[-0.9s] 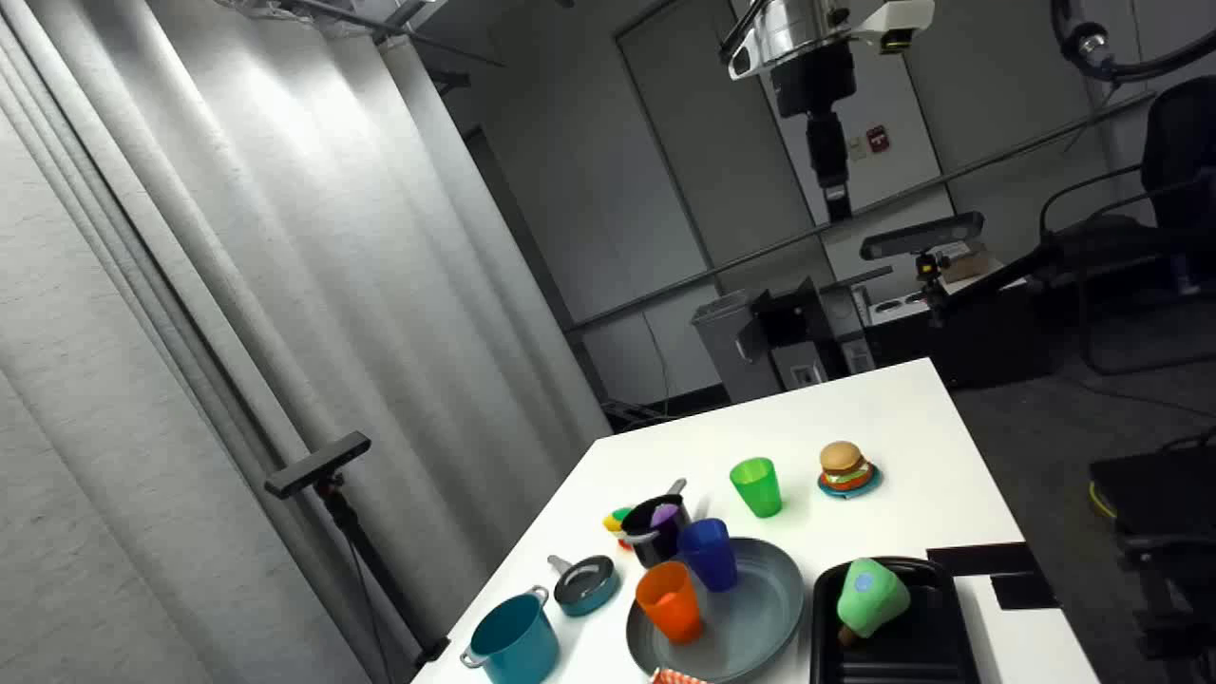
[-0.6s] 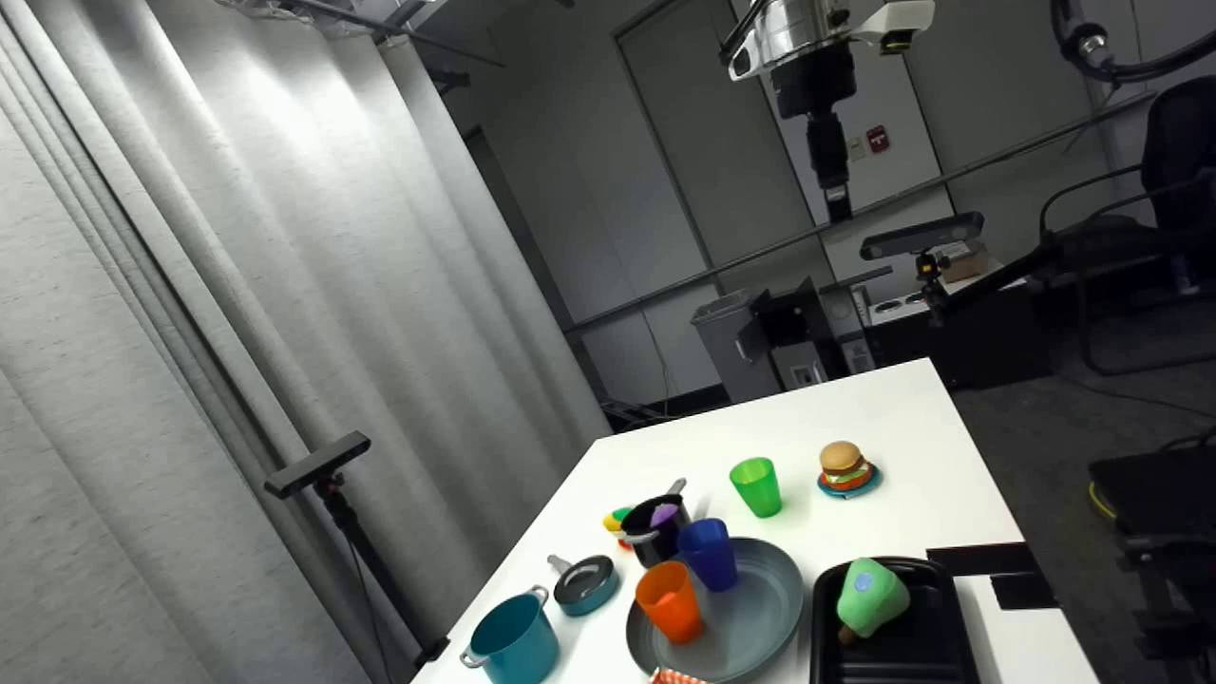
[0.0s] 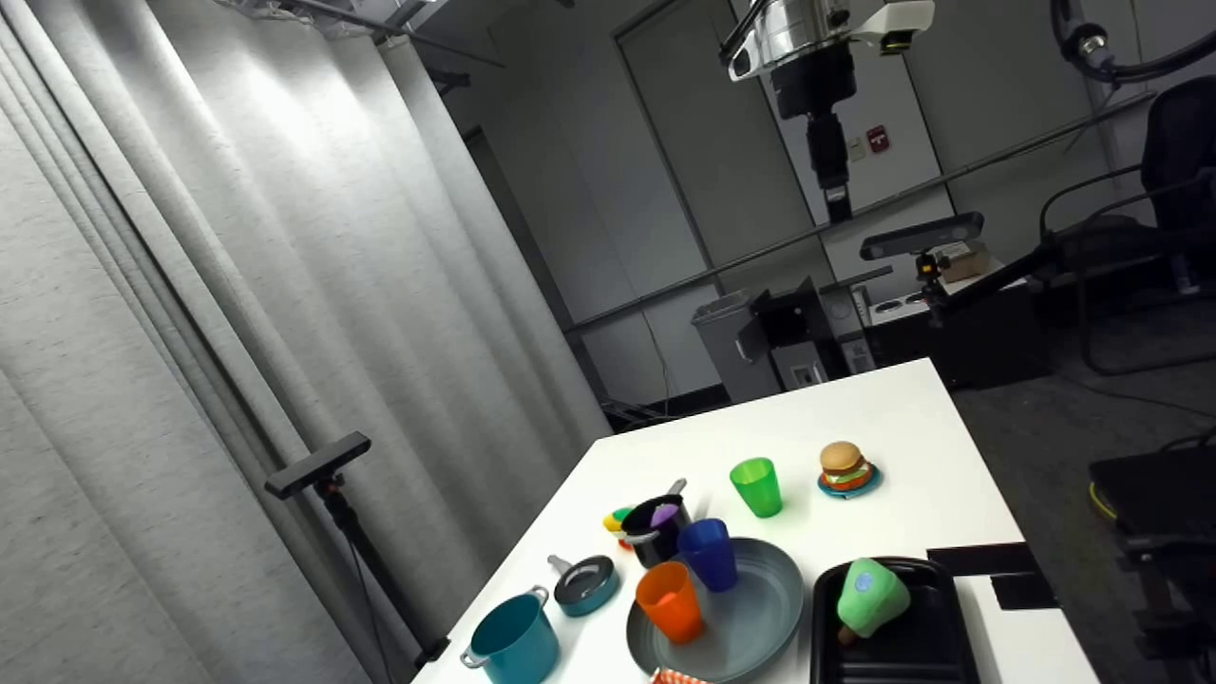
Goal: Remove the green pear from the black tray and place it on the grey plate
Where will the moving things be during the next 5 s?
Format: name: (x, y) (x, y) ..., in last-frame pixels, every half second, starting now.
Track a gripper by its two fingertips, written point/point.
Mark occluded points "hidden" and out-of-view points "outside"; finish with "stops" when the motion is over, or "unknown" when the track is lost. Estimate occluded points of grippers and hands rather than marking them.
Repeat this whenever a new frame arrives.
gripper: (839, 207)/(842, 220) (840, 209)/(844, 223) (851, 237)/(861, 253) (862, 290)/(881, 311) (869, 353)/(902, 378) (874, 406)/(920, 435) (862, 464)/(913, 502) (855, 497)/(903, 538) (861, 519)/(907, 562) (861, 547)/(905, 593) (849, 561)/(891, 607)

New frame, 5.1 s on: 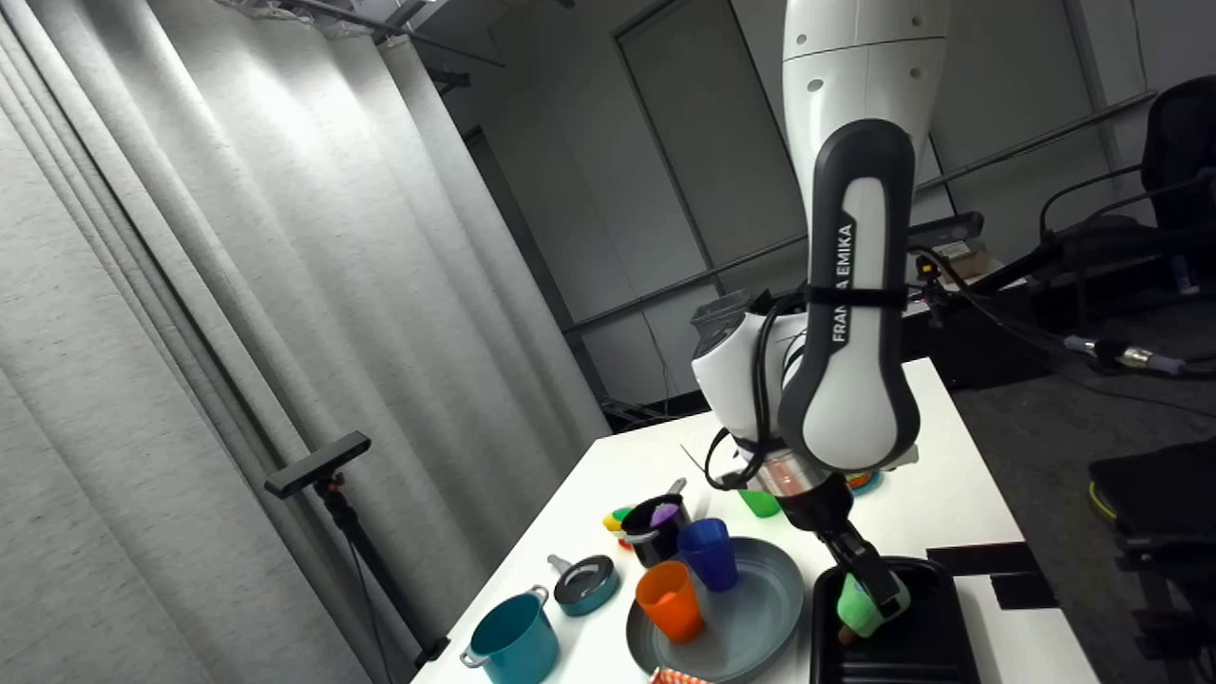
green plush pear: (870, 598) (875, 609) (863, 602) (809, 588) (778, 585) (752, 584) (747, 584) (764, 586) (751, 589) stops
gripper: (849, 563)/(891, 609) (870, 587)/(892, 611) (862, 588)/(870, 597) (813, 574)/(820, 582) (753, 560)/(760, 569) (740, 563)/(746, 572) (736, 566)/(749, 586) (723, 549)/(753, 597) (725, 547)/(754, 603) (757, 492)/(780, 544) (798, 447)/(816, 497)

